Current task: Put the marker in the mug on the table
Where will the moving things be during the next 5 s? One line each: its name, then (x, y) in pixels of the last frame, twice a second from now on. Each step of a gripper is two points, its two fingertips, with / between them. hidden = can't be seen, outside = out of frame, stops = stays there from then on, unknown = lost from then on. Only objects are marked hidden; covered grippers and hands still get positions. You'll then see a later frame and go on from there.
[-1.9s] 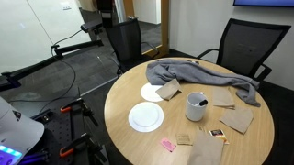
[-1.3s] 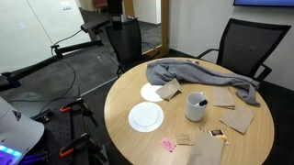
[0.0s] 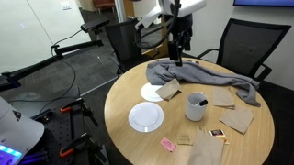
white marker with black cap: (198, 106) (198, 106) (198, 106) (198, 106) (198, 106) (198, 106) (198, 106) (198, 106) (198, 105) (199, 96) (202, 86)
gripper: (180, 65)/(188, 50) (193, 79)/(203, 67) (200, 89)/(210, 77) (204, 100)/(212, 88) (202, 105)/(210, 93) (201, 107)/(209, 96) (200, 109)/(208, 99) (201, 108)/(207, 99) (205, 104)/(206, 101) (206, 96)/(207, 94) (208, 79)/(209, 76)

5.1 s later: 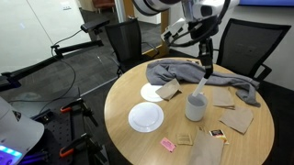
white marker with black cap: (202, 83) (189, 79) (175, 74) (167, 77) (162, 85) (160, 93) (165, 99) (170, 105) (173, 110) (173, 111) (176, 113)
gripper: (211, 73)/(211, 70) (207, 50)/(205, 48) (185, 52)/(182, 50) (170, 63)/(165, 62) (165, 73)/(160, 73) (165, 75)/(160, 75) (167, 82)/(163, 82) (172, 87)/(168, 88) (173, 95)/(169, 96) stops

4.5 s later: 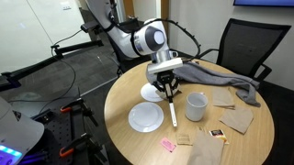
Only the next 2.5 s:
white marker with black cap: (173, 111) (177, 113) (181, 114) (183, 115) stops
gripper: (172, 97)/(169, 97) (173, 96)/(169, 97) (174, 97)/(167, 98) (180, 87)/(164, 91) (178, 74)/(160, 79) (168, 63)/(150, 69)

